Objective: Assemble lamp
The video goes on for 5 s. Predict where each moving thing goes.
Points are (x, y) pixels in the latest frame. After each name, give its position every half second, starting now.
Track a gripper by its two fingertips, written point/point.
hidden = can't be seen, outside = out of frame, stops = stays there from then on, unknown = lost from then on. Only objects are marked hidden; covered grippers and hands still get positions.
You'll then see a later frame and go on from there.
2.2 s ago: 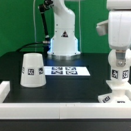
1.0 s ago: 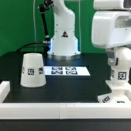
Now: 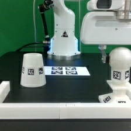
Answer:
white lamp bulb: (121, 66) (120, 66) (120, 66) (120, 66) (121, 66) (122, 66) (123, 67) (121, 67) stops
gripper: (109, 63)/outside (108, 62)/outside (111, 61)/(130, 65) (113, 60)/outside (112, 61)/outside (110, 64)/outside (113, 67)/outside (115, 69)/(129, 63) (121, 70)/(123, 62) (125, 69)/(117, 62) (123, 68)/(117, 62)

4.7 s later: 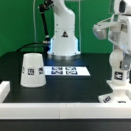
gripper: (124, 69)/(117, 62) (118, 67)/(117, 62) (112, 67)/(123, 63) (110, 66)/(127, 64) (109, 65)/outside (110, 65)/outside (113, 64)/outside (112, 64)/outside (109, 65)/outside (110, 66)/outside (112, 68)/(130, 64)

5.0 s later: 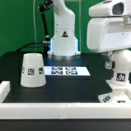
white lamp bulb: (122, 67) (122, 67) (122, 67) (121, 67) (120, 67) (119, 67) (120, 67) (119, 67) (119, 68) (120, 68) (121, 68)
gripper: (112, 68)/(130, 64) (123, 69)/(125, 64) outside/(122, 65) (129, 69)/(120, 65) (120, 69)/(122, 66) (115, 68)/(128, 66) (111, 67)/(130, 66) (107, 67)/outside (107, 67)/(130, 68) (111, 66)/(130, 69) (117, 66)/(129, 70)

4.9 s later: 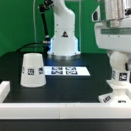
gripper: (116, 66)/(129, 70) (115, 65)/outside (112, 65)/outside (113, 64)/outside (106, 63)/outside (81, 59)/(105, 58) (71, 59)/(95, 58) (50, 56)/(73, 55) (39, 53)/(62, 52) (39, 51)/(60, 50) (37, 53)/(58, 53)

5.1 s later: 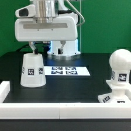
white lamp shade: (33, 70) (35, 70) (37, 70) (46, 68) (55, 65) (65, 56) (76, 47) (97, 39) (118, 30) (118, 47) (117, 59)
white lamp bulb: (121, 67) (121, 67) (121, 67) (121, 67) (121, 67) (121, 67) (121, 67) (121, 67) (121, 67) (120, 67) (117, 67)
white lamp base: (118, 94) (118, 94) (118, 94) (118, 94) (118, 94) (118, 94) (118, 94) (118, 94) (118, 94) (117, 94) (115, 94)
gripper: (37, 55)/(57, 54) (35, 61)/(55, 61) (43, 61)/(47, 61) (45, 60)/(46, 60) (61, 58)/(62, 58) (82, 37)/(84, 37) (85, 36)/(86, 36) (108, 15)/(109, 15) outside outside (130, 47)/outside

